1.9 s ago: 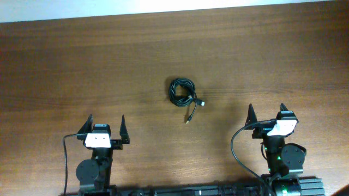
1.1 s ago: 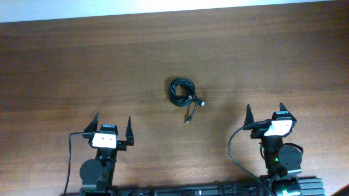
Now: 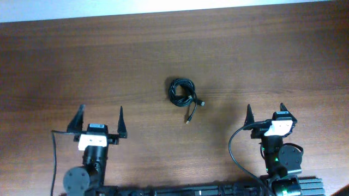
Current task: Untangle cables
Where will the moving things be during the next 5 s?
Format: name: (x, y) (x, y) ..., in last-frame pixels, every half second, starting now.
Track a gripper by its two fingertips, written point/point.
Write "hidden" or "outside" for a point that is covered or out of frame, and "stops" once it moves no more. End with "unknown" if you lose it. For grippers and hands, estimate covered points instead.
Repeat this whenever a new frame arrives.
black cable bundle: (183, 94) (183, 94) (183, 94) (184, 95) (166, 111) (165, 111) (174, 111) (174, 111) (174, 111) (176, 112) (177, 106)
robot's left gripper: (85, 103)/(120, 107) (109, 59)/(138, 66) (167, 69)/(181, 75) (166, 98)/(177, 97) (158, 103)/(158, 104) (157, 101)/(157, 101) (162, 123)/(173, 105) (152, 102)/(163, 106) (157, 106)/(160, 108) (156, 101)/(167, 105) (166, 105)/(168, 106)

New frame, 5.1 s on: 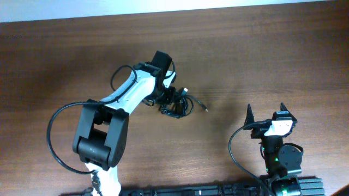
black cable bundle: (177, 105) (173, 82) (195, 82) (197, 89) (194, 98) (192, 101) (192, 100) (183, 93) (173, 86) (164, 79) (170, 83)
robot's left gripper: (166, 103)/(168, 103) (164, 92)/(165, 91) (190, 82)/(191, 82) (199, 78)/(200, 78) (171, 72)/(182, 82) (171, 78)/(178, 89) (158, 85)/(167, 96) (177, 94)/(179, 98) (172, 99)/(175, 104) (153, 85)/(154, 84) (166, 94)/(167, 93)
robot's right gripper: (249, 105)/(279, 104) (227, 116)/(239, 110) (210, 92)/(220, 90) (211, 90)/(211, 90) (203, 108)/(203, 108) (202, 111)/(202, 110) (202, 110)/(202, 110) (193, 117)/(193, 117) (193, 117)/(193, 117) (174, 113)/(185, 101) (179, 98)/(179, 98)

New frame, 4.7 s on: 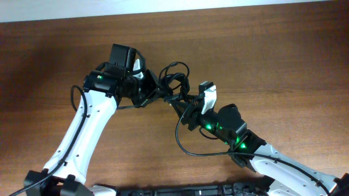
black cable bundle: (174, 84) (166, 83) (158, 81) (167, 74) (175, 64) (181, 78) (186, 91) (182, 92) (175, 93) (181, 99) (187, 102)
robot's left gripper: (165, 93)/(166, 92) (167, 95)/(168, 94) (150, 87)/(151, 86) (164, 94)/(164, 93) (169, 61)/(169, 61) (171, 101)/(172, 103) (165, 77)/(180, 79) (181, 83)/(181, 83) (178, 85)/(179, 86) (178, 99)/(181, 102) (158, 82)/(175, 92)
robot's right gripper: (173, 101)/(182, 95) (195, 101)/(195, 101) (177, 103)/(184, 99) (182, 91)/(184, 92) (193, 113)/(196, 112) (181, 98)/(182, 96) (190, 87)/(190, 87) (187, 87)/(188, 87) (181, 87)/(184, 87) (181, 91)/(181, 91) (183, 87)/(198, 89)

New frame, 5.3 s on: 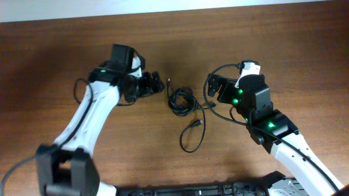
black cable bundle: (185, 107) (188, 106) (174, 113) (168, 100) (167, 89) (161, 93) (168, 97) (167, 91) (168, 98) (169, 96) (168, 84)
robot's left gripper: (143, 93)/(164, 85) (173, 113)/(180, 108) (170, 108)/(170, 108) (163, 88)/(164, 90) (154, 93)/(164, 89) (153, 87)/(154, 88) (138, 84)/(157, 83) (168, 90)/(170, 90) (163, 96)/(164, 97) (168, 82)/(170, 82) (151, 72)/(153, 72)
robot's right gripper: (209, 76)/(233, 81) (212, 84)/(236, 89) (208, 89)/(231, 93) (174, 88)/(175, 87) (175, 76)/(176, 76) (199, 82)/(204, 68) (178, 82)/(179, 81) (177, 81)/(177, 81) (174, 89)/(175, 87) (179, 89)/(179, 87) (161, 87)/(169, 77)

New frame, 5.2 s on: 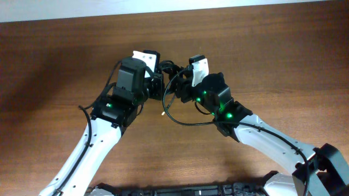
black cable bundle: (168, 79) (166, 79) (154, 72) (157, 70) (159, 73) (159, 77) (159, 79) (163, 82) (162, 86) (155, 89) (173, 107)
robot's left gripper: (159, 75)/(161, 75) (165, 74)/(166, 74) (120, 54)/(121, 53) (150, 62)/(151, 62) (148, 64)/(149, 64) (153, 69)/(154, 69) (158, 72)/(159, 73) (157, 76)/(158, 76) (153, 77)/(154, 77) (152, 74)/(153, 74) (174, 98)/(175, 99)
robot's right gripper: (170, 76)/(182, 72) (186, 80)/(186, 80) (203, 61)/(212, 56) (162, 81)/(172, 87) (176, 90)/(185, 94) (173, 86)/(184, 90) (179, 87)/(191, 91) (174, 90)/(187, 93) (175, 88)/(189, 91) (154, 114)/(168, 115) (179, 104)/(183, 95)

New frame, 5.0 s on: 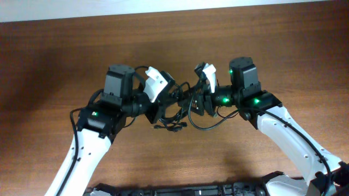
black cable bundle: (173, 107) (177, 88) (172, 95) (169, 101) (167, 100) (156, 98) (148, 116) (148, 116) (147, 116) (152, 113) (163, 106)
robot's left gripper: (174, 98)/(175, 99) (157, 88)/(168, 87) (160, 93)/(160, 93) (157, 96)/(157, 96) (158, 97)/(158, 97) (87, 102)/(87, 102) (113, 97)/(132, 95) (115, 124)/(132, 112) (119, 126)/(132, 116) (120, 127)/(134, 116) (120, 85)/(138, 87)
robot's right gripper: (179, 104)/(183, 95) (183, 83)/(184, 82) (186, 85)/(186, 85) (182, 87)/(187, 75) (173, 96)/(174, 94) (190, 90)/(190, 90) (187, 94)/(196, 90) (187, 103)/(199, 98) (156, 114)/(164, 111) (154, 119)/(155, 119) (177, 104)/(177, 104)

